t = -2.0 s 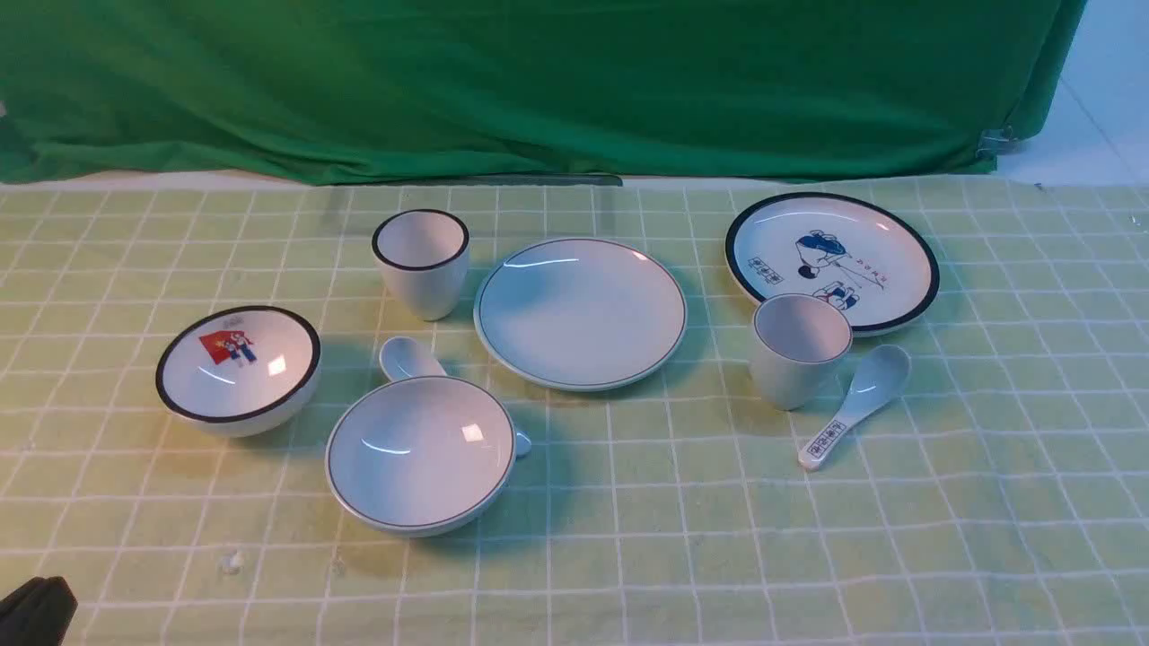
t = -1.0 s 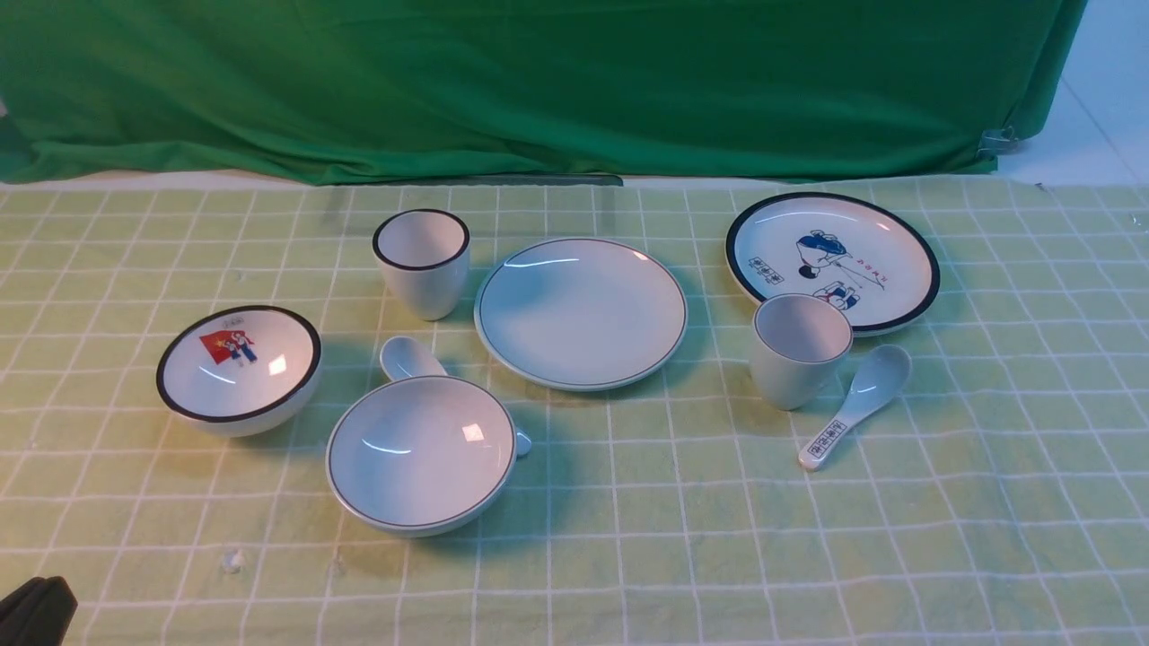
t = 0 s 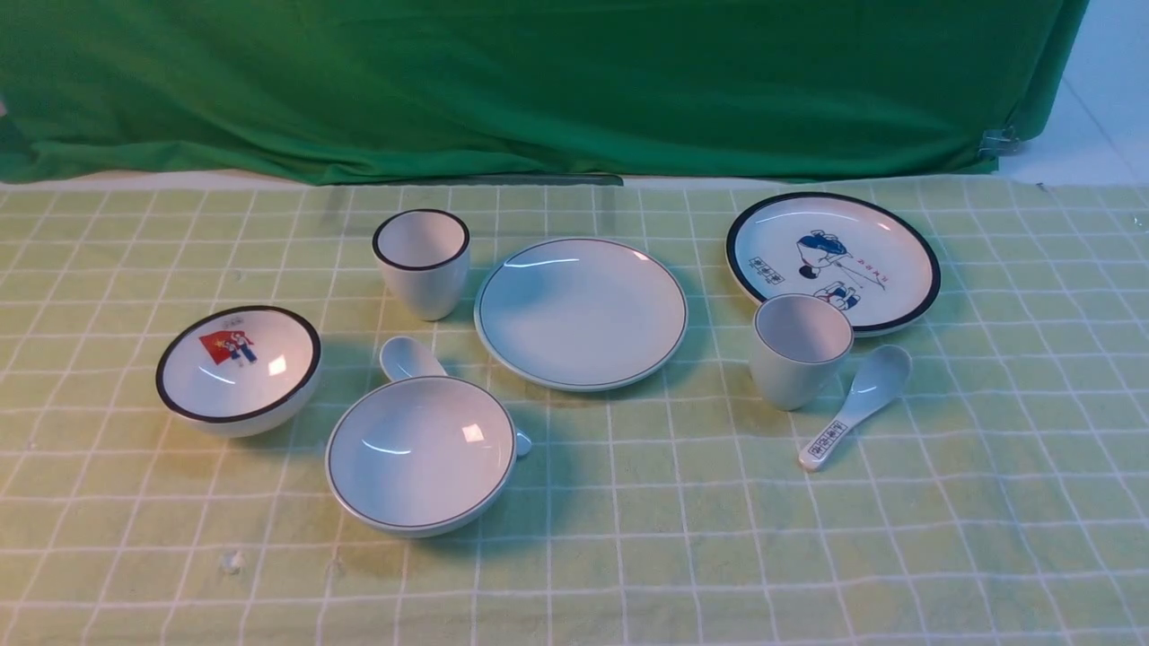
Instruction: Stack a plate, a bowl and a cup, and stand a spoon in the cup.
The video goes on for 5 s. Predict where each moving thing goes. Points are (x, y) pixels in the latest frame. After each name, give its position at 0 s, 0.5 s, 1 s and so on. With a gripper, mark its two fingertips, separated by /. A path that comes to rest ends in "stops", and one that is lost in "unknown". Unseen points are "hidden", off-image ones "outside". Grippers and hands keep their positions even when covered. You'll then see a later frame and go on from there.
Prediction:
plain white bowl with thin rim line: (420, 456) (420, 456) (420, 456) (420, 456) (413, 458) (418, 459) (418, 459) (496, 418) (591, 249) (585, 297) (585, 307)
robot's left gripper: outside outside (167, 459)/(170, 458) (303, 461)/(353, 446) (340, 440)/(404, 434) (333, 397)/(392, 394) (314, 447)/(386, 447) (399, 393)/(403, 393) (496, 225)/(499, 225) (488, 270)/(502, 269) (434, 123)/(488, 122)
robot's right gripper: outside outside (1127, 535)/(1132, 535) (920, 561)/(924, 559) (878, 571)/(884, 567) (875, 567)/(883, 561) (873, 566)/(883, 559) (871, 559)/(881, 551) (859, 569)/(872, 562) (857, 565)/(872, 556) (851, 476)/(901, 454)

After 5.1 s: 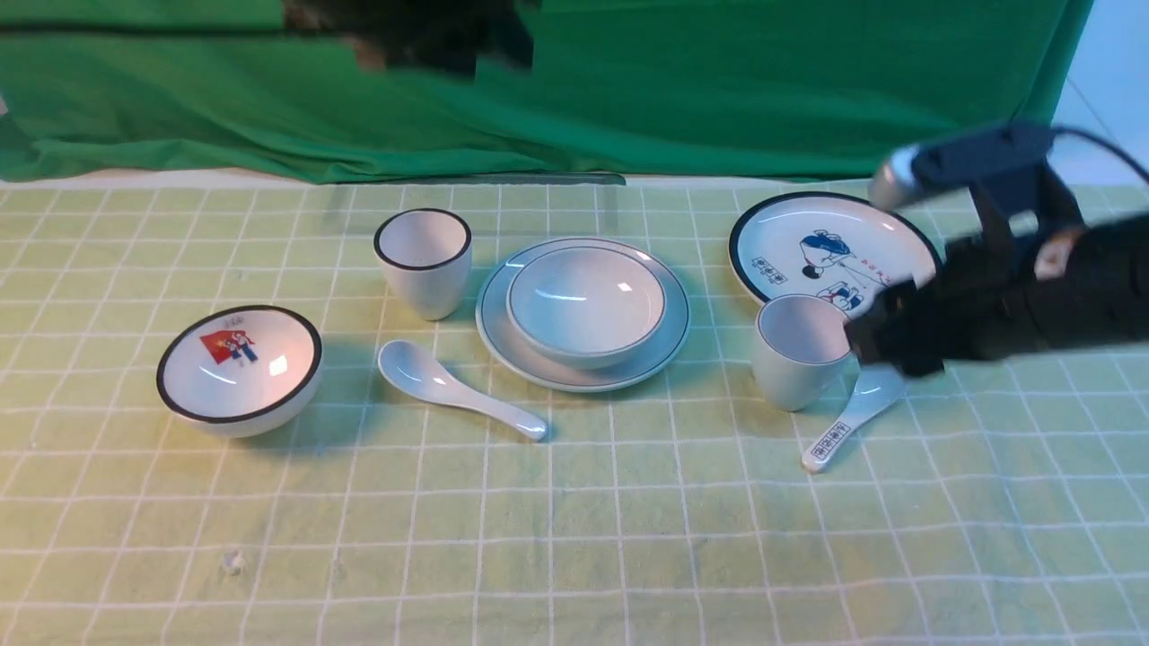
plain white cup with thin rim line: (801, 352) (803, 353) (755, 336) (673, 307) (591, 278) (589, 287) (587, 287) (587, 287) (587, 287) (587, 287) hidden
plain white ceramic spoon: (458, 389) (458, 389) (458, 389) (458, 389) (458, 389) (458, 389) (458, 389) (458, 389) (458, 389) (469, 424) (504, 461)
robot's left gripper: (434, 31)/(478, 27) (219, 160)/(221, 160) (146, 390)/(148, 390) (161, 344)/(163, 344) (162, 344)/(164, 344) (162, 340)/(163, 340) (160, 340)/(162, 340) (163, 339)/(165, 340) (163, 339)/(166, 339) (174, 344)/(176, 345) (178, 351)/(181, 351)
robot's right gripper: (845, 407)/(894, 391) (804, 359)/(851, 335) (829, 375)/(838, 370) (626, 237)/(634, 230) (623, 307)/(631, 302) (621, 325)/(639, 316) (551, 221)/(585, 196) (465, 433)/(505, 391) (454, 481)/(490, 440) (492, 508)/(506, 492) (583, 600)/(603, 568)

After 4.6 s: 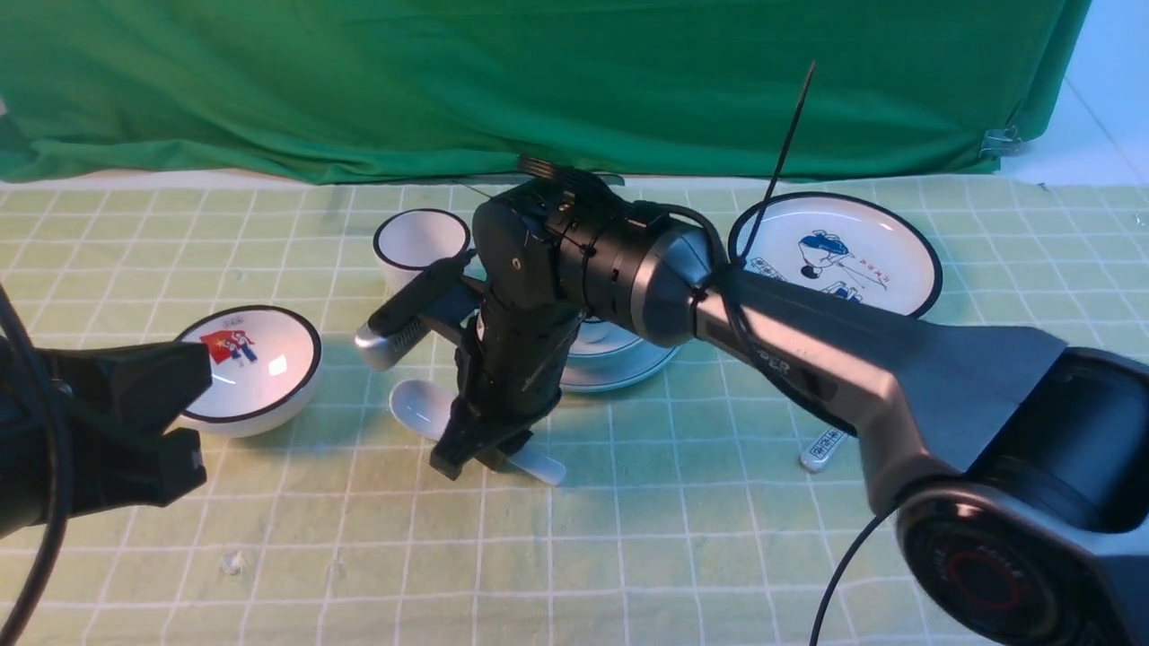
plain white ceramic spoon: (472, 432) (512, 468) (532, 475) (539, 461) (549, 461) (560, 470) (570, 479) (663, 513) (704, 522) (706, 521) (679, 385)
robot's right gripper: (502, 517)/(516, 501) (605, 613)/(626, 578) (552, 565)/(561, 555) (596, 614)/(601, 607) (664, 527)/(681, 514) (476, 456)/(478, 454) (497, 551)/(500, 547) (629, 564)/(648, 544) (685, 527)/(740, 504) (676, 549)/(722, 533) (659, 465)/(678, 456)

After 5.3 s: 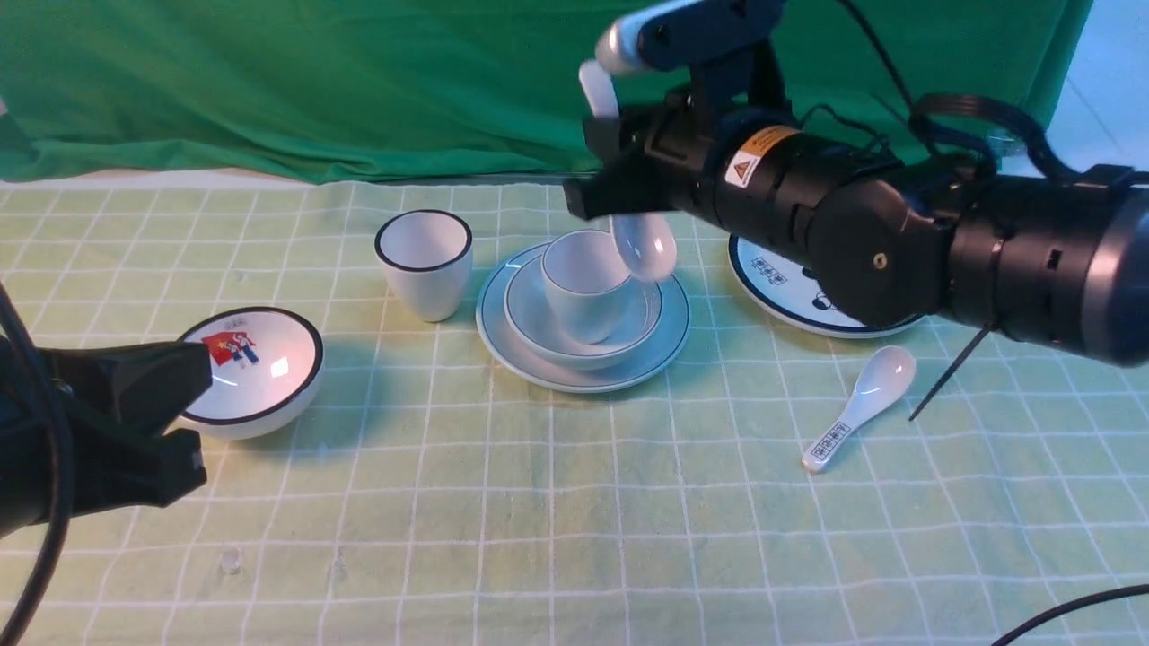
plain white ceramic spoon: (627, 179) (594, 161) (587, 193) (580, 225) (576, 244) stops
robot's left gripper: (178, 350)/(180, 351) (176, 342)/(179, 343) (176, 339)/(178, 340) (164, 337)/(167, 338) (163, 337)/(166, 338) (163, 337)/(166, 338) (163, 337)/(166, 338) (163, 336)/(166, 337) (163, 333)/(165, 333) (162, 327)/(165, 327) (112, 340)/(116, 340)
robot's right gripper: (595, 202)/(616, 194) (587, 181)/(608, 177) (578, 232)/(609, 226) (598, 163)/(610, 155) outside outside (1082, 508)/(1090, 504) outside outside outside outside

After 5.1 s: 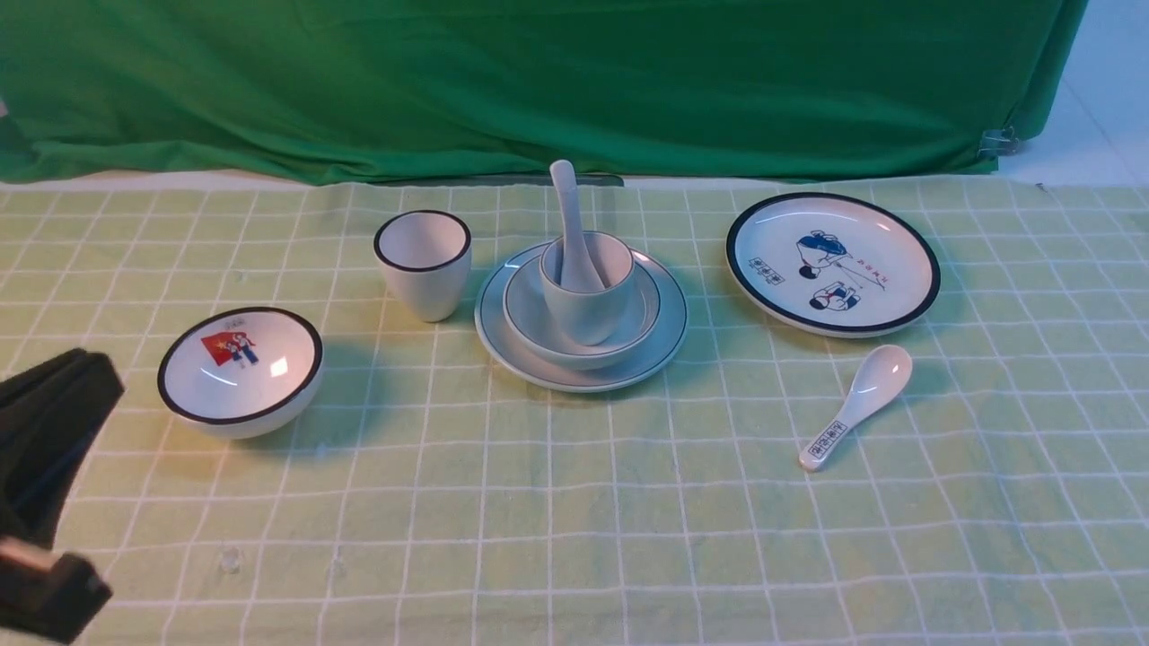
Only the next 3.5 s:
robot's left gripper: (86, 359)/(89, 359) (108, 544)/(111, 544) (65, 583)/(68, 583) stops

